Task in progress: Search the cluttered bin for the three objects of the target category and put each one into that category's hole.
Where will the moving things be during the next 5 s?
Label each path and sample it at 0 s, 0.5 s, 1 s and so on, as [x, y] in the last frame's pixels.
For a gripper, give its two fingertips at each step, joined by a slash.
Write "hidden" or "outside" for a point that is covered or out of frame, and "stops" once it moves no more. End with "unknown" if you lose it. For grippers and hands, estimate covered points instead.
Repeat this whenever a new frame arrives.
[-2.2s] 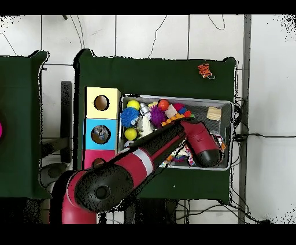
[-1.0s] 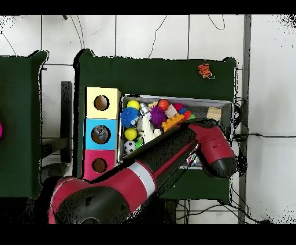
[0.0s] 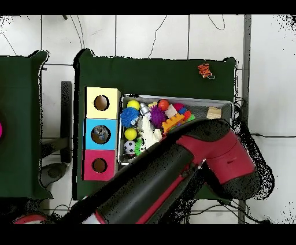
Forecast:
gripper: [217, 130]/[223, 129] [220, 125]/[227, 125] [219, 121]/[226, 121] [214, 112]/[221, 112] [203, 106]/[210, 106] [195, 101]/[202, 100] [189, 94]/[196, 94] [182, 89]/[189, 90] [176, 84]/[183, 85] [165, 73]/[171, 75] [156, 64]/[163, 66]

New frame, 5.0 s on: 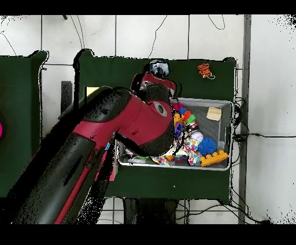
gripper: [156, 64]/[163, 66] [153, 60]/[159, 62] [148, 53]/[155, 55] [145, 52]/[152, 54] [138, 59]/[144, 61] [136, 61]/[142, 63] [135, 63]/[141, 64] [134, 67]/[140, 68] [131, 73]/[137, 75] [139, 79]/[142, 79] [141, 87]/[144, 88]

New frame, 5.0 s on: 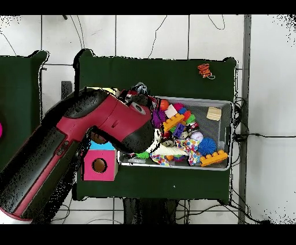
gripper: [141, 87]/[144, 88] [143, 90]/[145, 91] [143, 92]/[145, 93] [142, 93]/[145, 93] [138, 91]/[141, 92] [138, 92]/[140, 93] [136, 100]/[138, 101] [135, 105]/[138, 106] [134, 105]/[137, 106] [134, 105]/[137, 106] [130, 107]/[133, 108]

